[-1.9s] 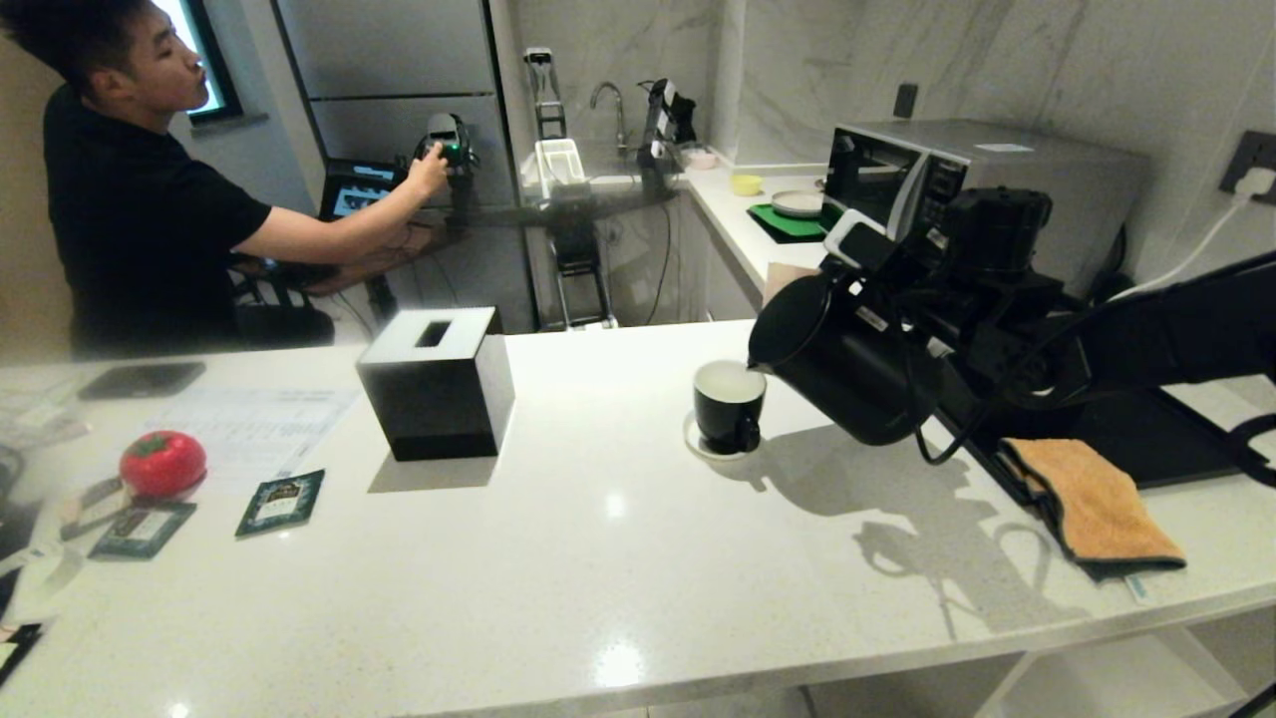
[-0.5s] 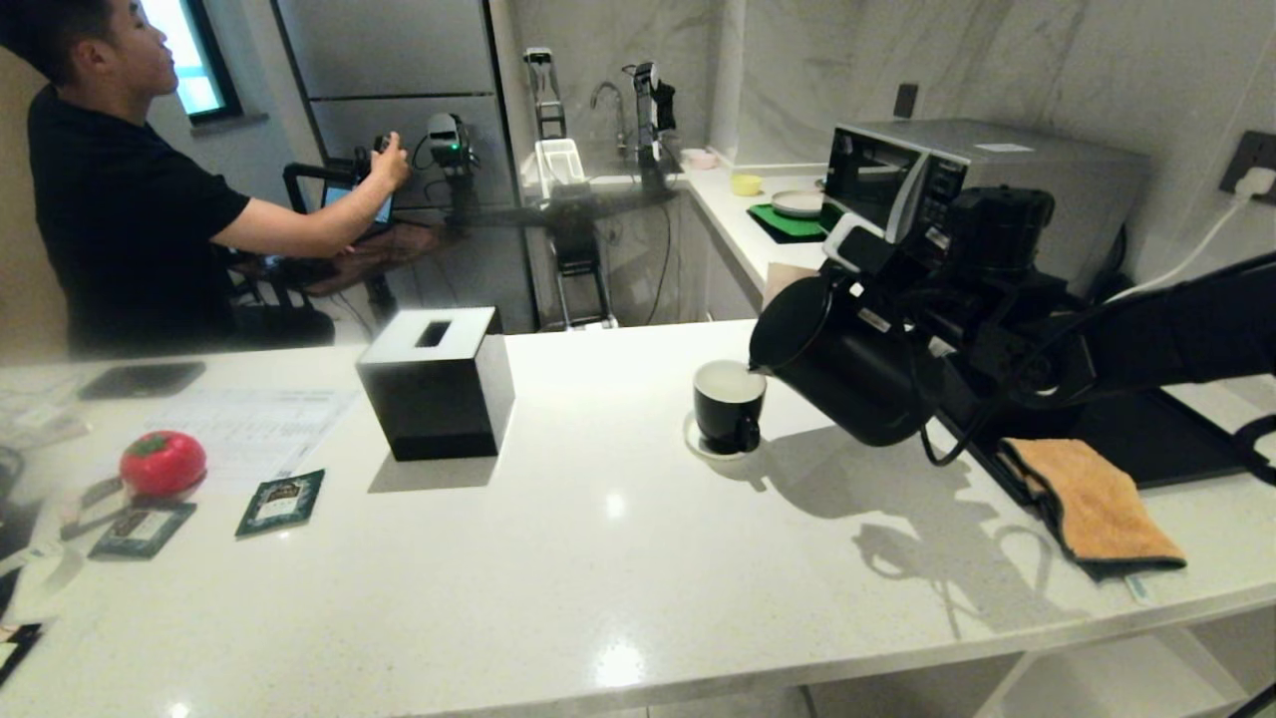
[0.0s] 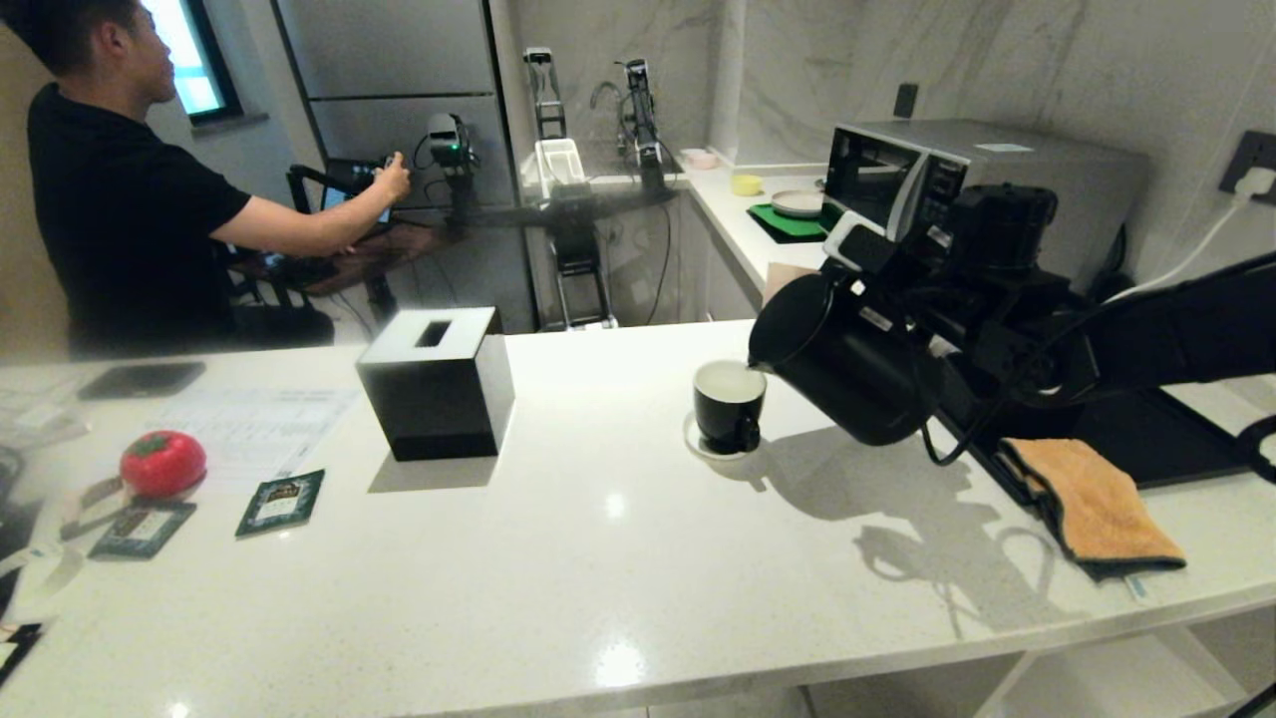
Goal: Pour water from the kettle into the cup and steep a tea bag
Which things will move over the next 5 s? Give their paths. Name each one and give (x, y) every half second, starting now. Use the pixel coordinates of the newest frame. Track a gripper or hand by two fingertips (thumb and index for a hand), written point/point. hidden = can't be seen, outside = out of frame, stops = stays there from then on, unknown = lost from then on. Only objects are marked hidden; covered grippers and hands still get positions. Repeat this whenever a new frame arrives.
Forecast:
black electric kettle: (849, 353) (851, 359) (852, 357) (854, 358) (855, 361) (858, 359) (866, 347) (874, 335) (903, 327) (928, 319) (952, 311)
hand on the right: (387, 166)/(401, 154) (404, 182)/(414, 172) (406, 185)/(418, 175) (407, 185)/(419, 175) (405, 181)/(416, 171) (400, 173)/(411, 163) (393, 161)/(406, 150) (386, 148)/(402, 136) (401, 150)/(415, 140) (414, 165)/(431, 156) (423, 174)/(441, 167)
robot's right gripper: (861, 256)/(876, 237) (864, 259)/(878, 241) (868, 258)/(880, 240) (869, 257)/(880, 239) (867, 260)/(878, 242) (865, 262)/(876, 244) (868, 256)/(880, 239) (897, 239)/(913, 222) (947, 231)/(966, 216) (987, 222)/(1010, 208) (1022, 225)/(1048, 214)

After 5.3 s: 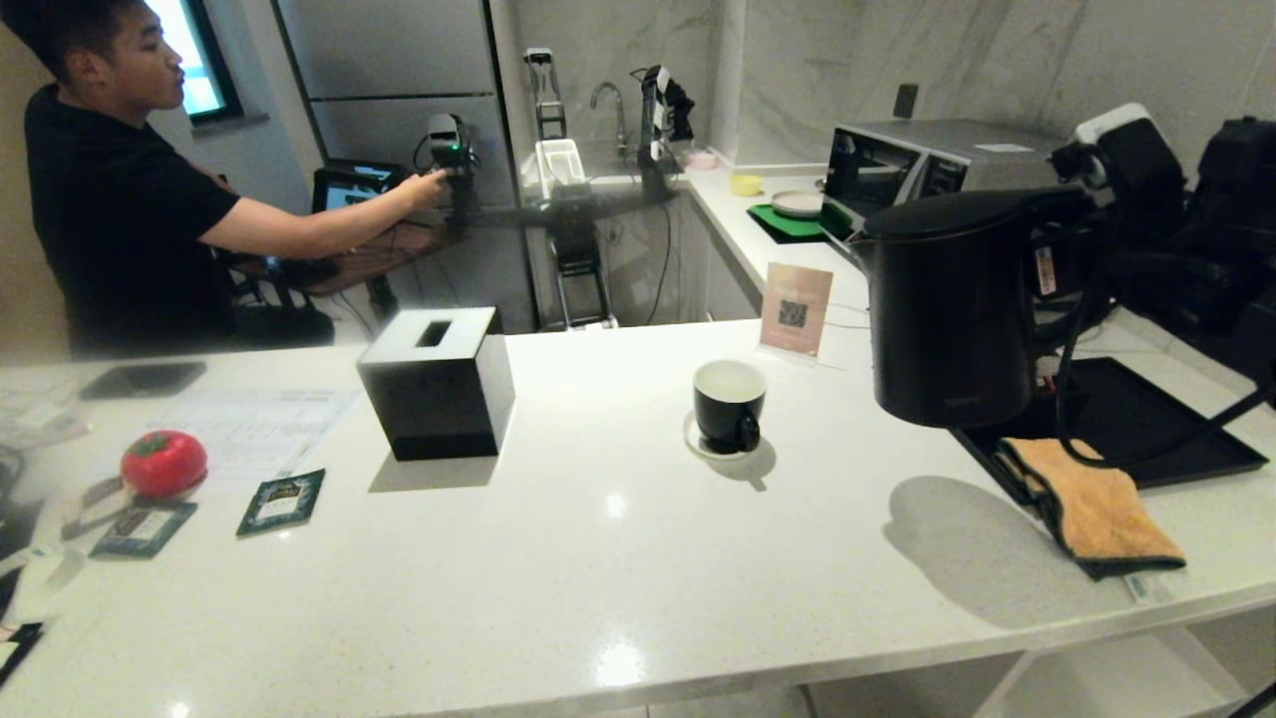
black electric kettle: (965, 307) (1035, 316) (1105, 324) (1196, 336) (1252, 355) (1264, 379) (1256, 386) (1244, 386) (1232, 385) (1219, 380) (1207, 375)
hand on the right: (427, 177)/(445, 172) (430, 177)/(448, 172) (432, 177)/(452, 172) (433, 176)/(451, 170) (430, 173)/(448, 165) (418, 173)/(434, 166) (408, 176)/(423, 169) (401, 179)/(414, 170) (395, 182)/(405, 172) (399, 188)/(409, 179) (403, 194)/(413, 186)
robot's right gripper: (1044, 219)/(1072, 209) (1106, 227)/(1138, 220) (1211, 250)/(1246, 246) outside outside outside outside outside outside outside outside

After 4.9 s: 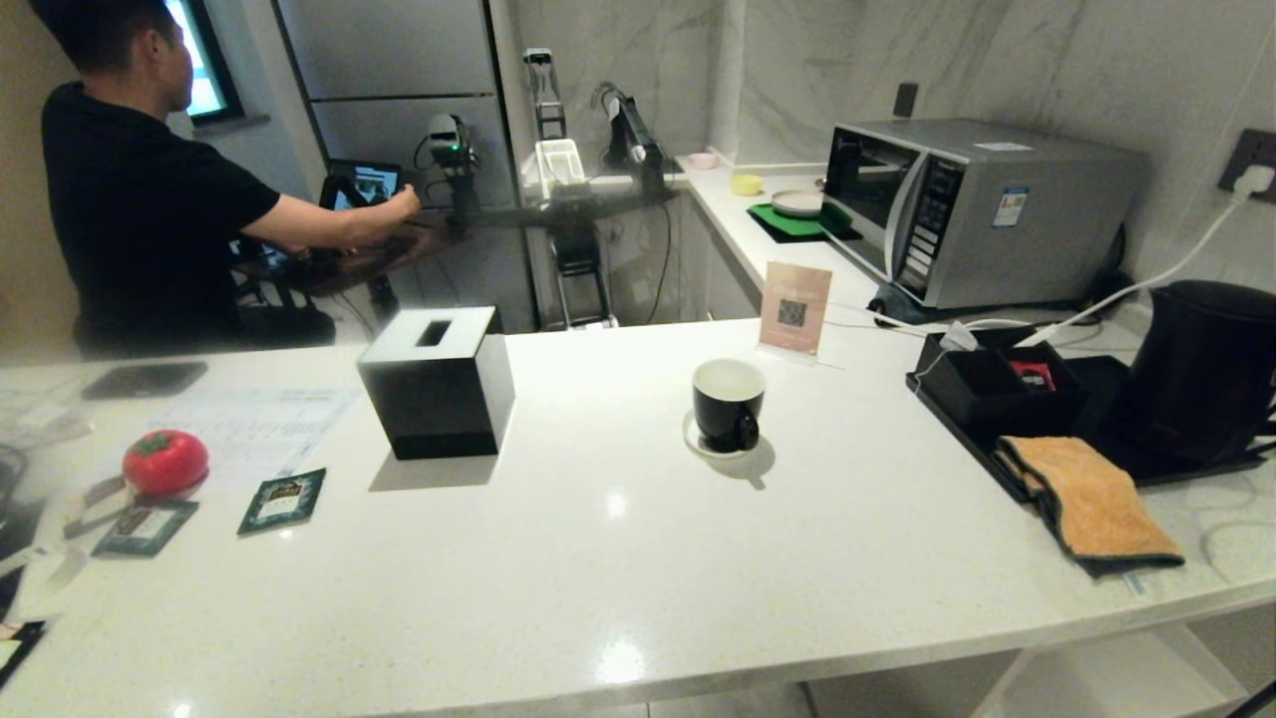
black electric kettle: (1208, 375) (1199, 377) (1194, 375) (1192, 375) (1187, 371) (1182, 366) stops
hand on the right: (403, 193)/(413, 185) (403, 195)/(415, 187) (403, 193)/(413, 185) (393, 182)/(403, 174) (392, 175)/(405, 167) (391, 168)/(408, 160) (391, 162)/(411, 154) (401, 177)/(422, 171) (411, 191)/(433, 189) (417, 198)/(439, 199) (416, 198)/(438, 201)
robot's right gripper: outside outside outside outside (1270, 348)/outside (1246, 351)/outside (1239, 360)/outside (1238, 379)/outside (1249, 399)/outside outside outside

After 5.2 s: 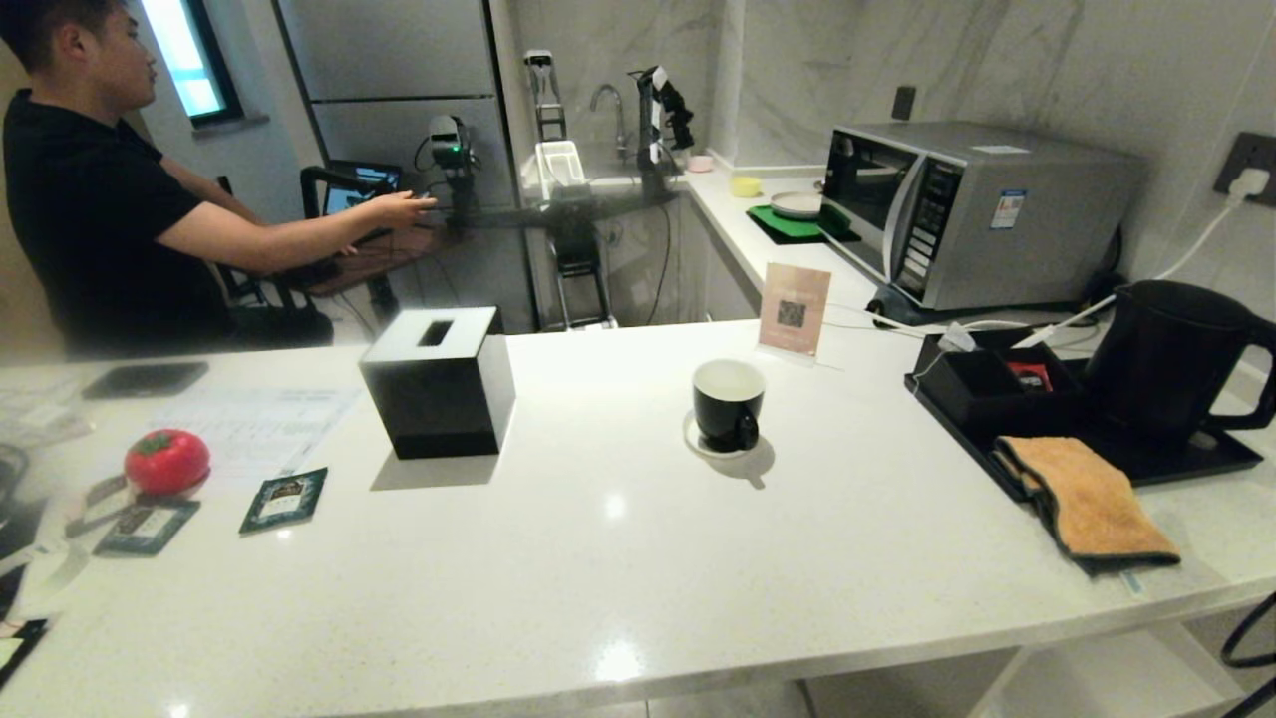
hand on the right: (415, 197)/(437, 201) (398, 187)/(419, 183) (388, 177)/(404, 170) (385, 178)/(398, 170) (385, 184)/(398, 176) (385, 191)/(397, 183) (386, 193)/(398, 185) (386, 192)/(398, 183) (384, 188)/(396, 179) (382, 184)/(394, 175) (373, 185)/(387, 175)
robot's right gripper: outside outside outside (1259, 518)/(1263, 518) (1242, 518)/(1246, 518) (1259, 559)/(1263, 559) outside outside outside stops

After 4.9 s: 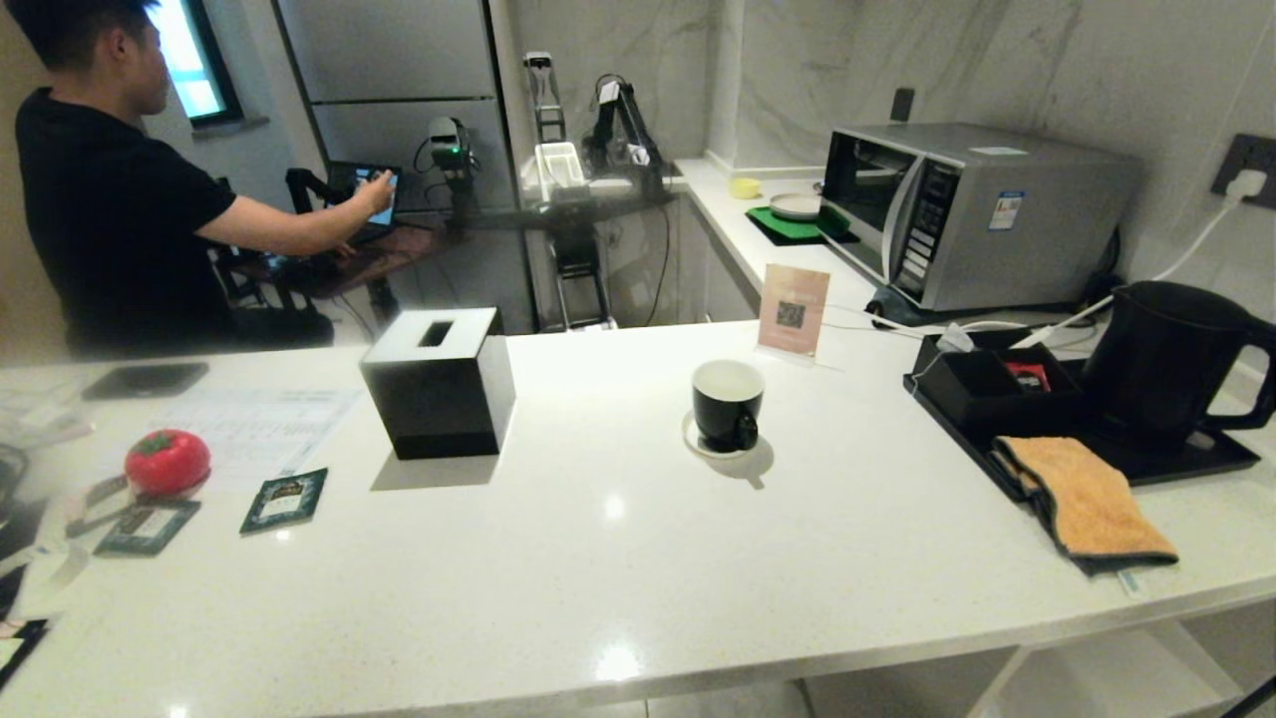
hand on the right: (377, 184)/(389, 174) (364, 187)/(381, 179) (365, 175)/(384, 167) (367, 161)/(388, 153) (369, 150)/(390, 141) (370, 144)/(388, 133) (373, 142)/(392, 132) (367, 138)/(388, 130) (343, 134)/(362, 125) (336, 152)/(360, 148) (339, 166)/(369, 168)
robot's right gripper: outside outside outside outside outside (1210, 297)/(1213, 297) (1119, 316)/(1121, 316) (1051, 325)/(1064, 322) (986, 327)/(1042, 316) (968, 332)/(1038, 319) (959, 325)/(1033, 310)

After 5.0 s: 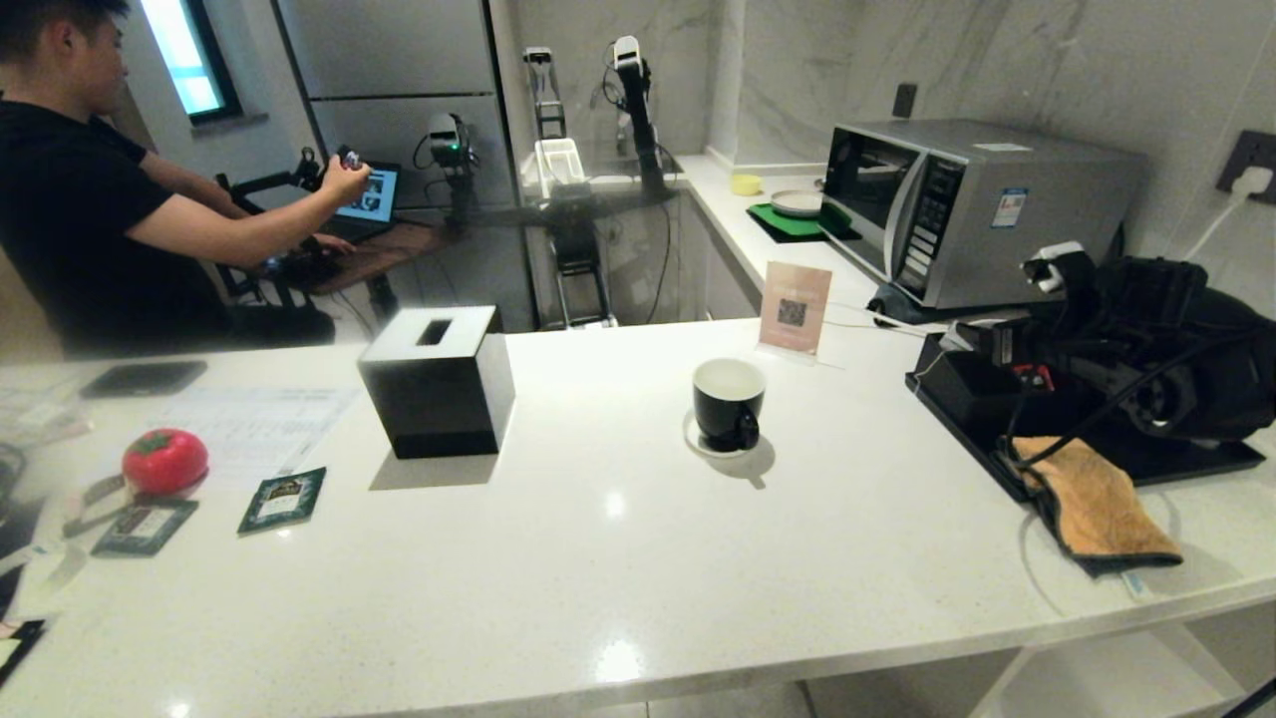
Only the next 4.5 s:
tea bag with string and tag: (957, 339) (957, 339) (957, 339) (957, 339) (957, 339) (957, 339) (959, 337) (967, 320) (975, 300) (980, 284)
hand on the right: (339, 166)/(369, 168) (327, 162)/(356, 163) (296, 158)/(320, 151) (278, 166)/(302, 158) (276, 178)/(303, 172) (283, 191)/(310, 186) (293, 198)/(319, 194) (298, 202)/(326, 198) outside (281, 335)/(301, 341)
hand on the left: (331, 245)/(355, 249) (231, 205)/(252, 201) (199, 216)/(219, 214) (204, 234)/(224, 232) (209, 243)/(229, 241) (214, 250)/(235, 250) (217, 253)/(239, 255) (222, 253)/(247, 254) (215, 277)/(236, 284) (214, 302)/(233, 311)
robot's right gripper: (959, 325)/(1033, 310) (957, 322)/(1033, 308) (950, 326)/(1025, 312) (946, 328)/(1020, 314) (943, 324)/(1017, 310) (960, 322)/(997, 315) (977, 319)/(979, 319) (983, 298)/(985, 297) (988, 278)/(990, 278) (993, 261)/(994, 261)

